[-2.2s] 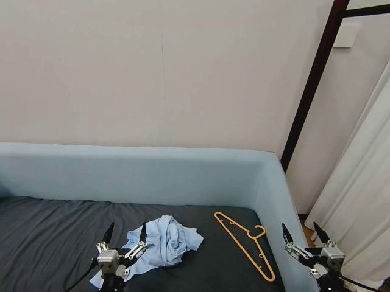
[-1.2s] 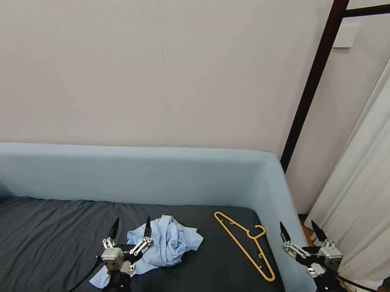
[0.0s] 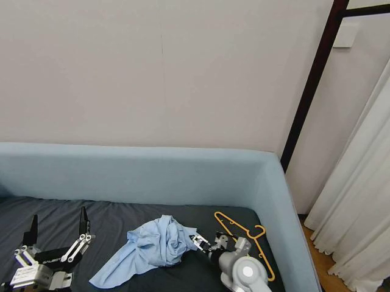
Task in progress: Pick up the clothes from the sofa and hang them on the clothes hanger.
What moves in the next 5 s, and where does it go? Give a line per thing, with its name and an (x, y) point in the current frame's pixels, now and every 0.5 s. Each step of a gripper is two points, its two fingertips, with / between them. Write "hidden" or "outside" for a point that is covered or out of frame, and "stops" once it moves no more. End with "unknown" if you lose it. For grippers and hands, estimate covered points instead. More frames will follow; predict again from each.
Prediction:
light blue shirt: (152, 248) (152, 248) (152, 248) (153, 248) (165, 244) (195, 228) (227, 183) (229, 195) (220, 243) (225, 247) (226, 248)
robot's left gripper: (36, 218)/(81, 210) (30, 221)/(76, 211) (25, 221)/(72, 210) (24, 223)/(71, 211) (33, 223)/(78, 211) (39, 220)/(82, 209) (30, 219)/(74, 207) (33, 220)/(76, 208) (44, 220)/(84, 209) (43, 226)/(82, 215) (54, 229)/(90, 223)
robot's right gripper: (205, 251)/(191, 237) (189, 259)/(175, 247) (186, 254)/(179, 248) (181, 247)/(181, 247) (202, 206)/(202, 206) (224, 151)/(224, 151) (245, 97)/(245, 97) (237, 74)/(237, 74) (230, 237)/(230, 237) (251, 247)/(246, 248) (260, 239)/(242, 242)

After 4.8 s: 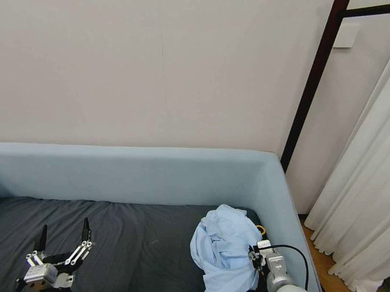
light blue shirt: (226, 248) (226, 248) (226, 248) (226, 248) (226, 248) (225, 247) (227, 206) (200, 170) (183, 190) (180, 213) (182, 214)
robot's left gripper: (46, 228)/(84, 220) (56, 228)/(93, 221) (48, 229)/(87, 221) (46, 229)/(86, 221) (47, 229)/(86, 221) (53, 227)/(90, 218) (55, 222)/(92, 213) (49, 219)/(86, 209) (42, 221)/(81, 211) (74, 213)/(104, 207) (126, 208)/(151, 212)
robot's right gripper: (263, 244)/(251, 246) (232, 233)/(211, 240) (225, 240)/(208, 248) (226, 245)/(214, 252) (222, 253)/(221, 254) (223, 209)/(223, 209) (222, 122)/(222, 122) (206, 41)/(206, 41) (189, 75)/(188, 75) (178, 112)/(178, 112) (176, 118)/(176, 118)

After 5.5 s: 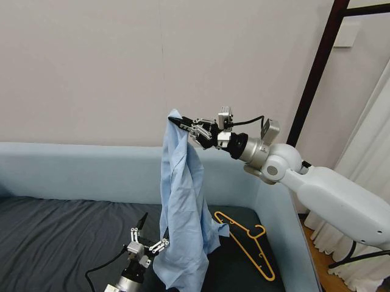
light blue shirt: (185, 215) (185, 216) (181, 210) (151, 179) (150, 160) (169, 205) (165, 200) (162, 199) (173, 232) (171, 238) (169, 238)
robot's left gripper: (146, 214)/(169, 221) (159, 218)/(168, 221) (148, 207)/(148, 207) (86, 129)/(86, 129) (62, 73)/(62, 73) (120, 165)/(120, 165) (113, 149)/(114, 149) (112, 148)/(112, 148) (128, 183)/(128, 183) stops
robot's right gripper: (172, 118)/(172, 118) (173, 120)/(173, 120) (177, 116)/(177, 117) (201, 95)/(200, 95) (200, 67)/(199, 67) (209, 166)/(209, 166) (210, 165)/(210, 165) (215, 142)/(215, 142) (210, 199)/(207, 200) (250, 226)/(235, 228) (257, 230)/(239, 235)

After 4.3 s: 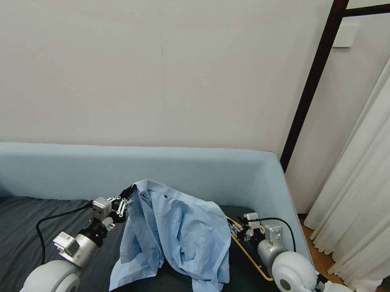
orange clothes hanger: (247, 245) (247, 245) (247, 245) (246, 245) (245, 245) (242, 227) (233, 201) (210, 198) (202, 214) (197, 214) (192, 214)
robot's left gripper: (133, 186)/(133, 186) (132, 185)/(132, 185) (129, 182)/(129, 182) (128, 181)/(129, 181) (129, 181)/(129, 181) (128, 181)/(128, 181) (131, 180)/(131, 180) (125, 177)/(125, 177) (130, 179)/(130, 179) (129, 181)/(129, 181) (132, 183)/(132, 183)
robot's right gripper: (239, 218)/(229, 220) (257, 229)/(238, 233) (260, 235)/(243, 240) (268, 243)/(251, 247) (263, 247)/(254, 250) (256, 250)/(255, 250) (252, 206)/(251, 206) (237, 200)/(236, 201) (226, 211)/(225, 212) (225, 212)/(224, 213) (209, 215)/(208, 216)

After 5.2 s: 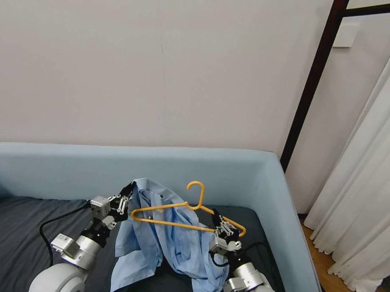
light blue shirt: (169, 238) (170, 239) (171, 240) (172, 240) (172, 241) (172, 243) (171, 244) (169, 248) stops
orange clothes hanger: (190, 214) (199, 201) (202, 193) (204, 187) (199, 192) (194, 197) (190, 203) (180, 205) (177, 205) (175, 209) (176, 213)
robot's left gripper: (133, 184)/(133, 184) (138, 189)/(138, 189) (153, 202)/(153, 202) (142, 188)/(142, 188) (145, 191)/(145, 191) (143, 189)/(143, 189) (141, 182)/(141, 182) (157, 200)/(157, 200) (156, 199)/(156, 199) (158, 197)/(158, 197) (165, 200)/(165, 200)
robot's right gripper: (214, 211)/(214, 212) (224, 201)/(223, 202) (221, 195)/(220, 196) (231, 185)/(230, 186) (222, 198)/(221, 199) (215, 191)/(215, 192) (213, 195)/(212, 196) (197, 191)/(196, 192) (200, 185)/(199, 186) (195, 193)/(195, 194) (192, 202)/(192, 203)

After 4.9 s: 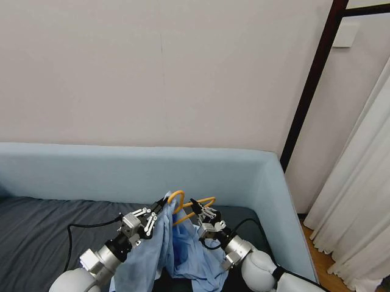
light blue shirt: (168, 249) (172, 248) (171, 246) (170, 243) (169, 240) (169, 242) (169, 243) (169, 245) (169, 245) (166, 239) (164, 235)
orange clothes hanger: (175, 215) (179, 207) (182, 201) (186, 195) (190, 189) (187, 193) (185, 192) (180, 195) (179, 196) (171, 184) (165, 178)
robot's left gripper: (163, 197)/(163, 197) (167, 205)/(167, 206) (157, 196)/(170, 210) (134, 185)/(155, 206) (133, 187)/(152, 206) (139, 192)/(157, 208) (148, 205)/(162, 221) (149, 209)/(155, 215) (152, 209)/(153, 211) (149, 205)/(151, 206) (145, 200)/(146, 201)
robot's right gripper: (193, 201)/(192, 202) (195, 196)/(194, 197) (202, 186)/(201, 187) (208, 181)/(208, 182) (210, 182)/(209, 183) (208, 184)/(207, 185) (204, 181)/(203, 182) (200, 183)/(199, 184) (197, 183)/(197, 184) (187, 189)/(180, 197) (199, 203)/(183, 219)

